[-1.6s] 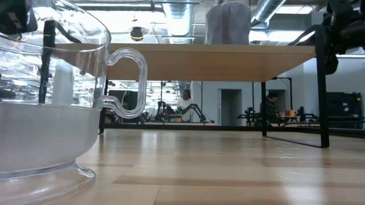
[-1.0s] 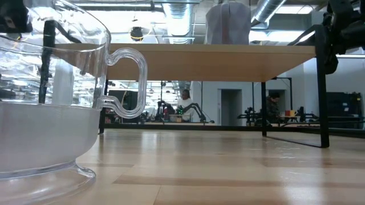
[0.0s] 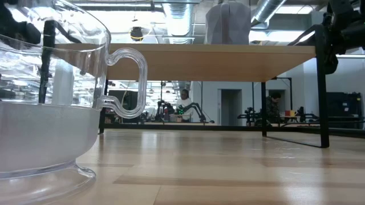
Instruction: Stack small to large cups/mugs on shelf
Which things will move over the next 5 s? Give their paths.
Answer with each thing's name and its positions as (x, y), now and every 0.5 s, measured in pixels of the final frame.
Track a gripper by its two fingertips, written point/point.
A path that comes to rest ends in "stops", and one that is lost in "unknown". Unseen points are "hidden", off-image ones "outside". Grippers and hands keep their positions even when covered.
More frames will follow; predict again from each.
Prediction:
pink plastic mug: hidden hidden hidden hidden hidden (17, 1) hidden (139, 7) (152, 15) (165, 22) (166, 22)
robot's left gripper: outside outside outside outside outside outside outside outside (163, 16)/(163, 16) (167, 28)/(167, 28) (167, 27)/(167, 27)

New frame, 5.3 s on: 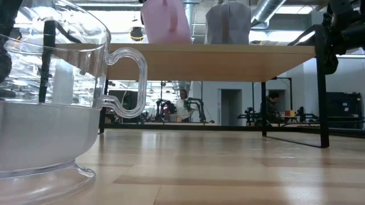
robot's left gripper: (167, 27)/(167, 27) (166, 31)/(166, 31) (166, 30)/(166, 30) (167, 33)/(167, 33) (171, 37)/(171, 36) (172, 35)/(172, 33) (171, 33)/(172, 21) outside outside outside outside

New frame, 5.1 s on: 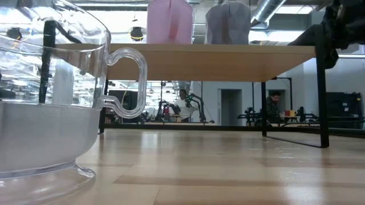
clear mug with frosted base: (50, 104) (50, 104) (50, 104) (50, 104) (50, 104) (50, 104) (50, 104) (50, 104) (49, 98) (46, 67) (42, 36)
robot's left gripper: outside outside outside outside outside (64, 8)/outside (57, 35)/outside (63, 40)/outside (44, 83)/(36, 58) (38, 56)/(36, 53) (37, 41)/(37, 41)

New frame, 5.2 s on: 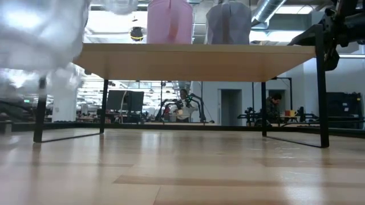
clear mug with frosted base: (41, 24) hidden hidden hidden hidden (111, 10) (115, 7) (119, 4) (116, 2) (109, 8) (106, 17)
robot's left gripper: outside outside outside outside outside (109, 0)/(109, 0) (117, 6)/(117, 6) outside outside outside (106, 19)/(106, 19)

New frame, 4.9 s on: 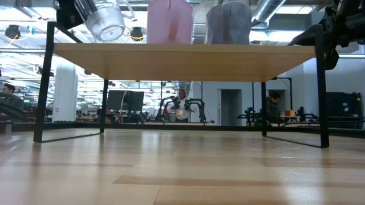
clear mug with frosted base: (106, 17) (109, 14) (108, 27) (111, 27) (112, 28) stops
robot's left gripper: (104, 16)/(104, 16) (111, 14)/(111, 14) (111, 29)/(111, 29) (113, 27)/(113, 27) (118, 33)/(118, 33) (120, 30)/(120, 30) (120, 32)/(121, 28) (122, 30)/(124, 25) (118, 14)/(121, 7) outside outside

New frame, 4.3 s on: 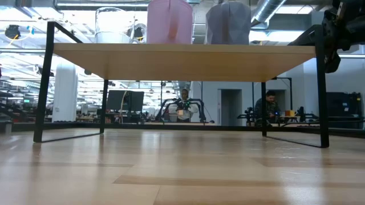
clear mug with frosted base: (114, 30) (114, 30) (114, 30) (114, 30) (114, 30) (114, 30) (114, 30) (116, 33) (116, 34) (116, 37) (116, 38)
gray faceted mug: (228, 25) (228, 25) (228, 25) (228, 25) (228, 25) (228, 25) (228, 25) (227, 27) (225, 28) (222, 29) (222, 30)
robot's left gripper: outside outside outside outside (97, 3)/(97, 3) (95, 11)/(95, 11) (93, 31)/(93, 31) (96, 39)/(96, 39) (95, 47)/(95, 47) (96, 55)/(96, 55) (96, 54)/(96, 54)
robot's right gripper: (293, 45)/(292, 46) (292, 43)/(292, 45) (292, 43)/(292, 45) (287, 48)/(287, 49) (287, 49)/(287, 49) (289, 48)/(289, 48) (289, 49)/(289, 49) (285, 56)/(285, 56) (283, 58)/(283, 59) stops

